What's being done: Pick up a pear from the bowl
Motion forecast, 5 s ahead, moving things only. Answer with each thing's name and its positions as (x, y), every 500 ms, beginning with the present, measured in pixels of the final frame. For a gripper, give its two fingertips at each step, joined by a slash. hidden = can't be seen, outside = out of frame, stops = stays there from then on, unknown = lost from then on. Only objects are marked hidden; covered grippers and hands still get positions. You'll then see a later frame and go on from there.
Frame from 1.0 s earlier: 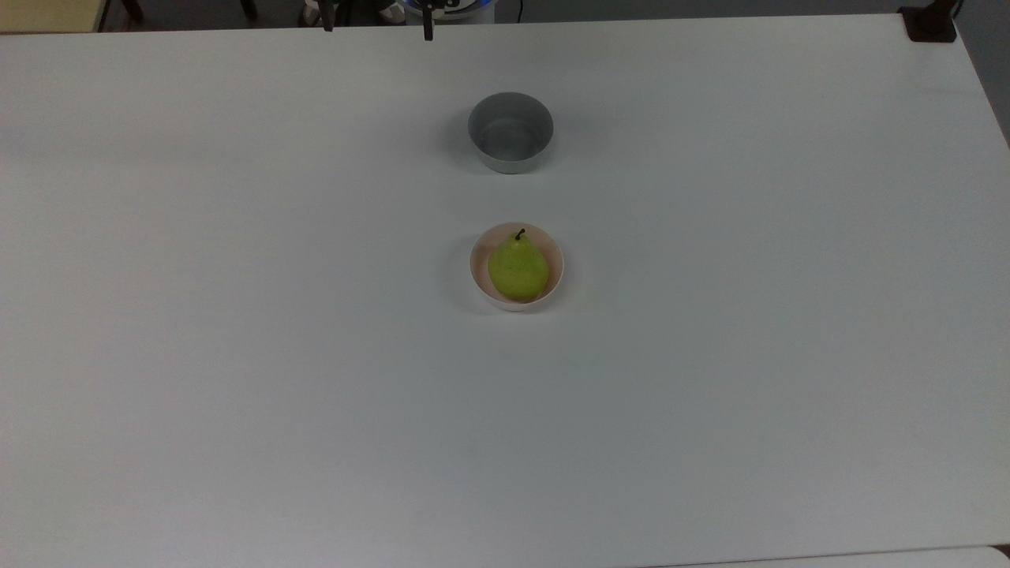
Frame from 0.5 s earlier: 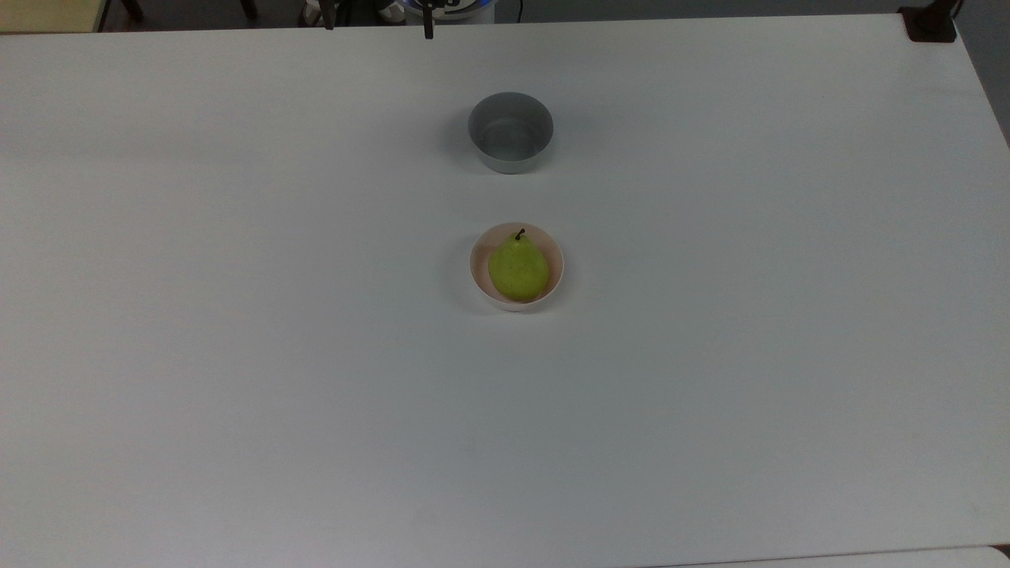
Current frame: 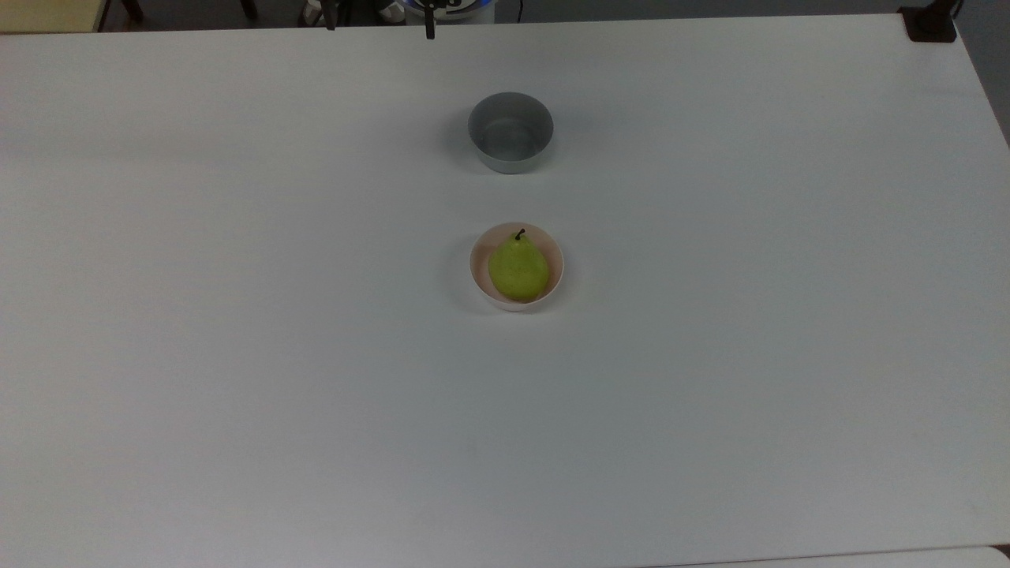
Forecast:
green pear: (519, 267) (519, 267) (519, 267) (519, 267) (519, 267) (515, 268) (515, 268) (516, 263) (513, 245) (419, 236) (325, 251)
gripper: (340, 29)/(427, 35) (382, 70)/(467, 72) (449, 182)/(526, 178) (470, 233)/(542, 226) (481, 248)/(549, 240) (482, 266)/(546, 259) (493, 268)/(539, 263) (498, 267)/(543, 261) (496, 243)/(543, 237) (401, 228)/(453, 228) (297, 246)/(348, 250)

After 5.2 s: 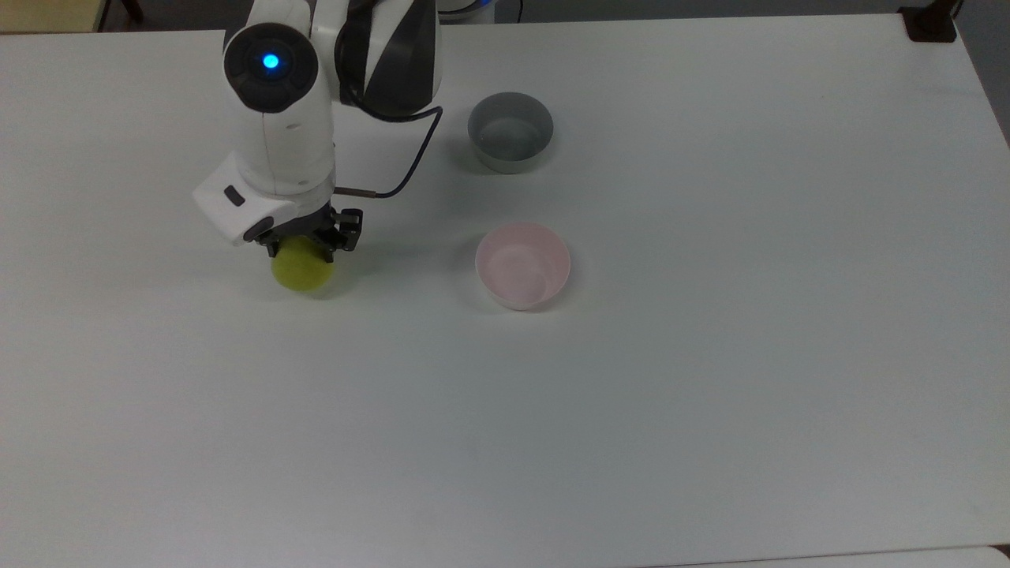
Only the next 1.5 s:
gripper: (283, 254)/(332, 259) (272, 260)/(336, 266) (297, 230)/(374, 234) (379, 96)/(464, 98)

